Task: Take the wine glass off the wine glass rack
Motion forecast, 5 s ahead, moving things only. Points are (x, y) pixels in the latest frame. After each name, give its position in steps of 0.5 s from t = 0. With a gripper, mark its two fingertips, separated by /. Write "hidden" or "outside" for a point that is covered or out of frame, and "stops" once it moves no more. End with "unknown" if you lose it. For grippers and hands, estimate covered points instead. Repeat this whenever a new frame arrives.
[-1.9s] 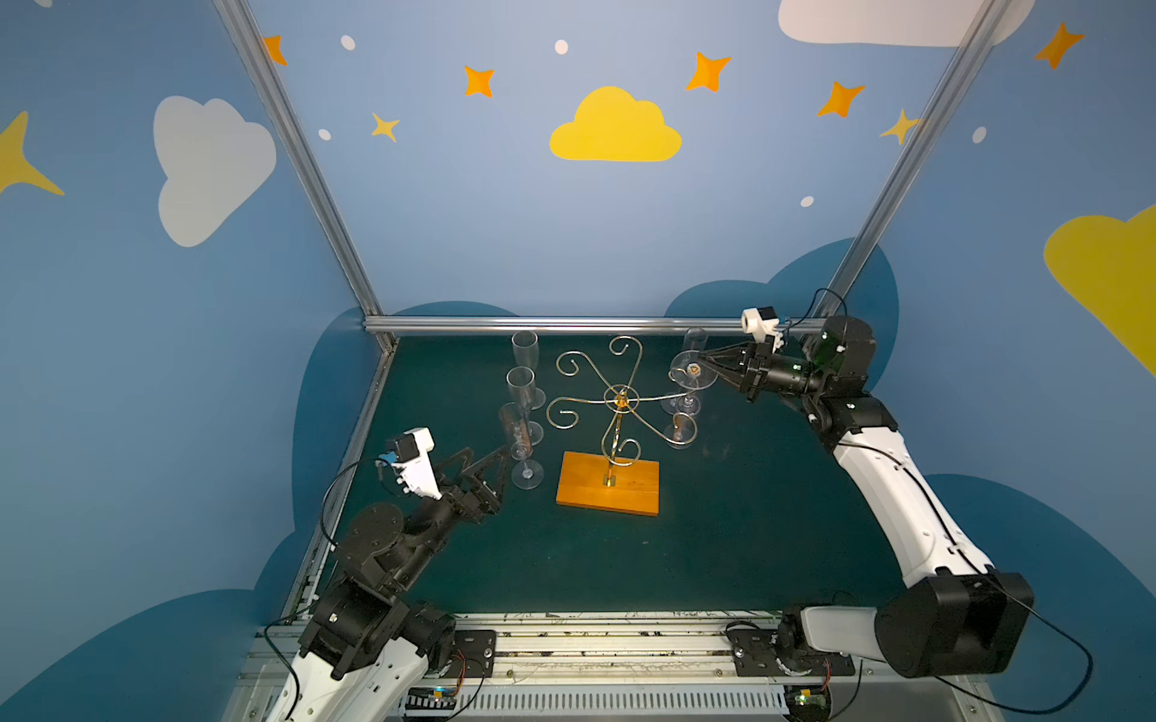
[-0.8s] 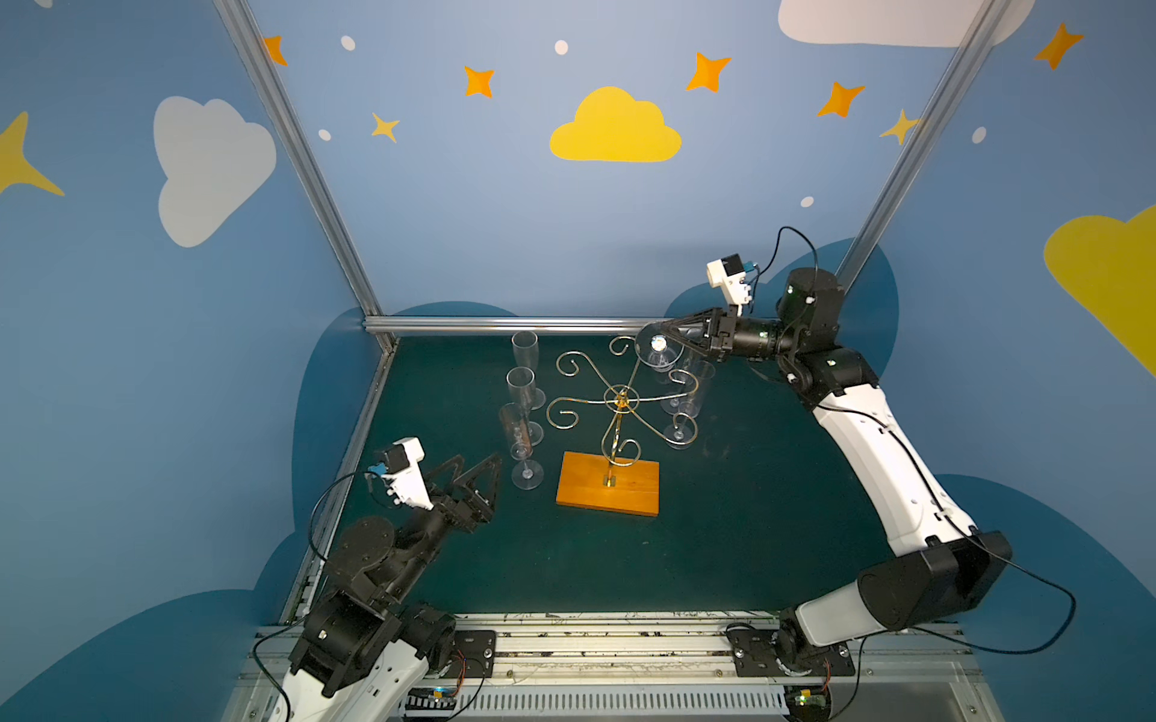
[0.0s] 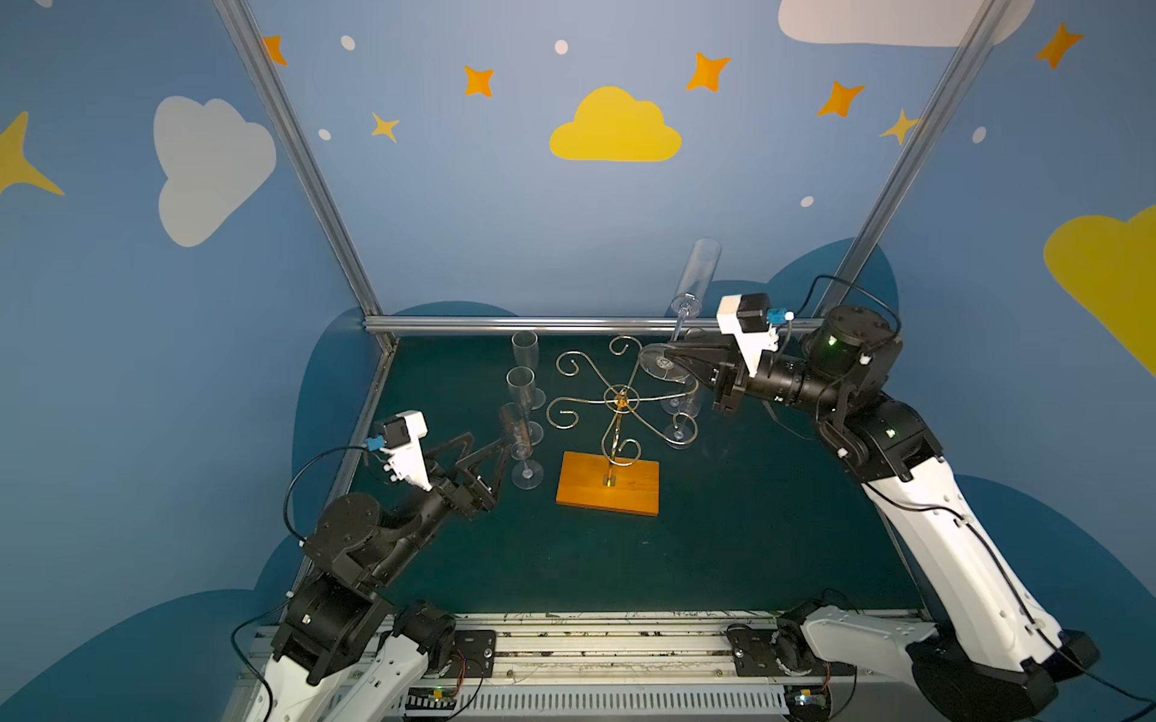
clear champagne flute: (686, 300) (669, 299) (631, 329) (613, 349) (606, 360) (599, 365) (600, 376) (609, 392) (627, 404) (645, 415) (664, 422)
left gripper: (511, 437)/(470, 431) (566, 430)/(537, 405) (616, 448)/(596, 415) (637, 447)/(619, 423) (631, 443)/(622, 433) (628, 443)/(620, 436) (619, 448)/(612, 441) (616, 454)/(610, 449) (623, 461)/(617, 455) (630, 468)/(625, 461) (635, 474)/(626, 461)
right gripper: (663, 350)/(665, 356) (640, 403)/(642, 408) (618, 445)/(620, 451) (605, 468)/(606, 473) (602, 478)/(604, 485) (603, 470)/(602, 504) (652, 407)/(629, 476) (699, 350)/(658, 435) (680, 357)/(651, 427) (662, 364)/(643, 418) (653, 368)/(643, 410)

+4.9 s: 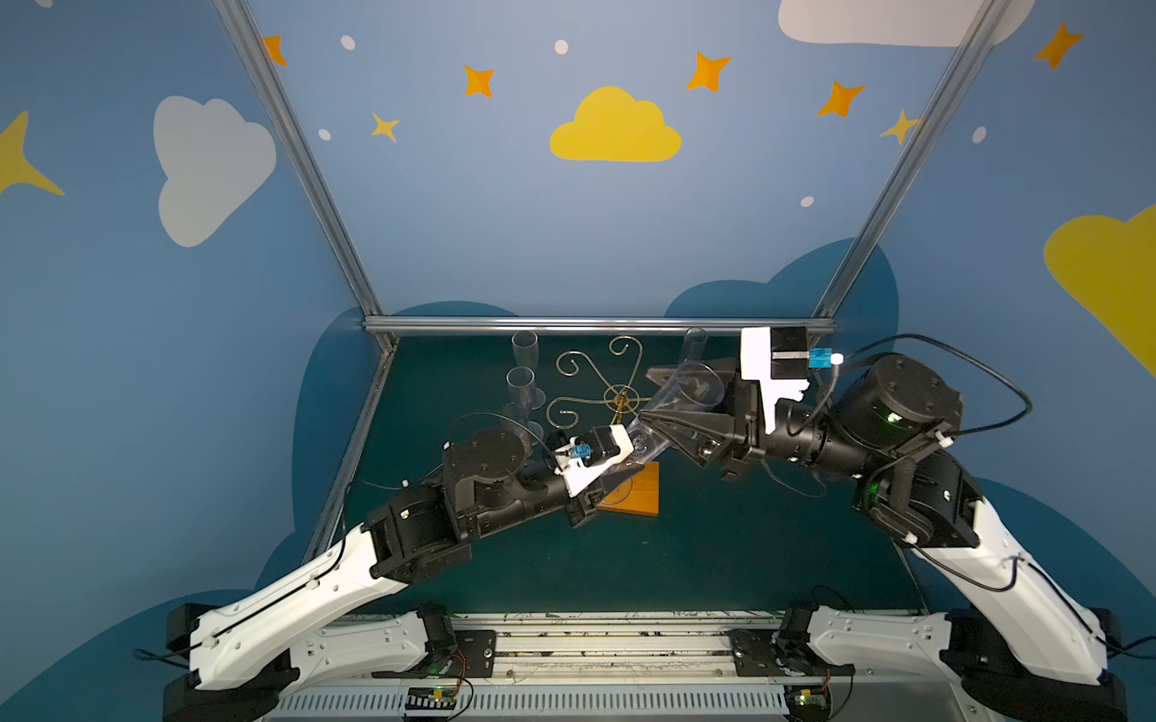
clear champagne flute: (659, 424) (684, 415) (709, 418) (734, 438) (758, 457) (760, 469) (727, 468) (716, 462) (711, 457) stops
left gripper: (636, 473)/(630, 466) (630, 476)/(608, 441) (621, 479)/(588, 427) (607, 480)/(572, 429) (592, 481)/(557, 432) (585, 481)/(548, 433) (588, 479)/(550, 432) (592, 475)/(552, 430) stops
right gripper: (647, 370)/(638, 412) (677, 362)/(662, 405) (706, 367)/(686, 405) (733, 393)/(708, 414) (760, 418)/(729, 424) (766, 433)/(733, 431) (739, 433)/(709, 434) (725, 425)/(699, 431) (717, 421)/(693, 432) stops

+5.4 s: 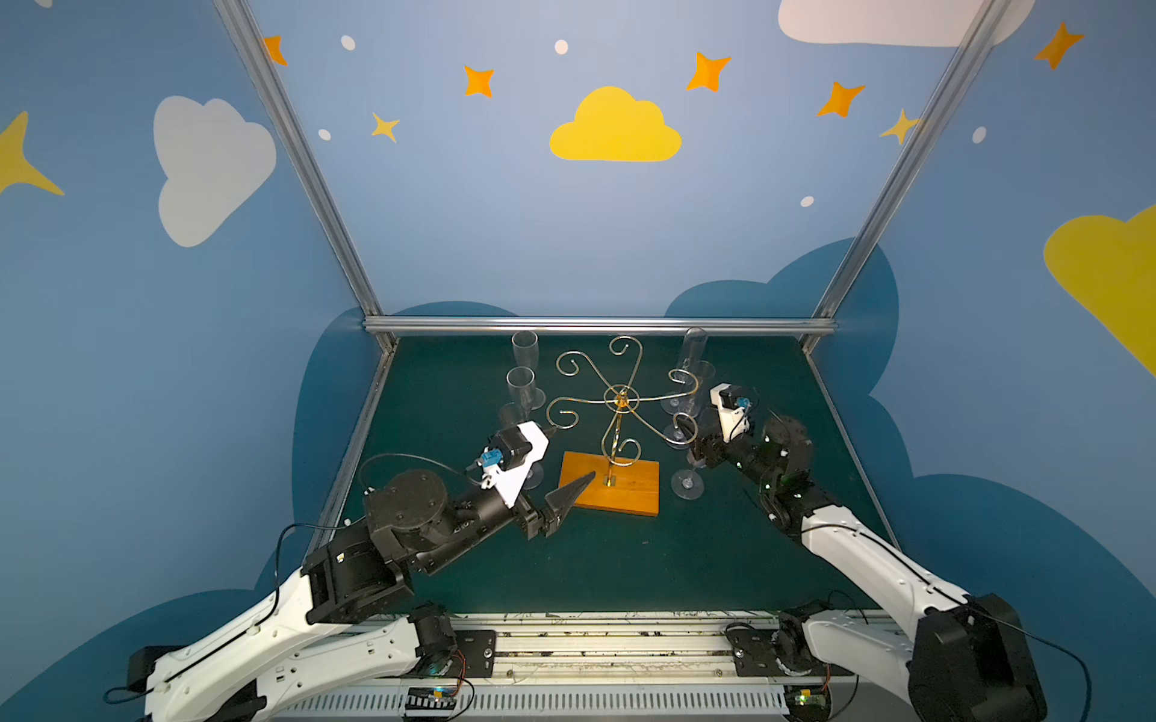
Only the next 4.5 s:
left gripper: (596, 471)/(555, 430) (589, 471)/(547, 428) (560, 470)/(515, 425) (525, 448)/(462, 410) (506, 412)/(430, 385) (451, 389)/(396, 384) (456, 443)/(418, 443) (467, 449)/(433, 449) (477, 443)/(446, 443) (486, 439)/(457, 439)
right gripper: (712, 419)/(688, 439) (713, 419)/(690, 439) (725, 416)/(695, 431) (785, 385)/(750, 390) (840, 389)/(811, 386) (819, 423)/(792, 420) (777, 450)/(752, 451) (768, 448)/(744, 449) (764, 442)/(741, 443) (760, 437)/(739, 437)

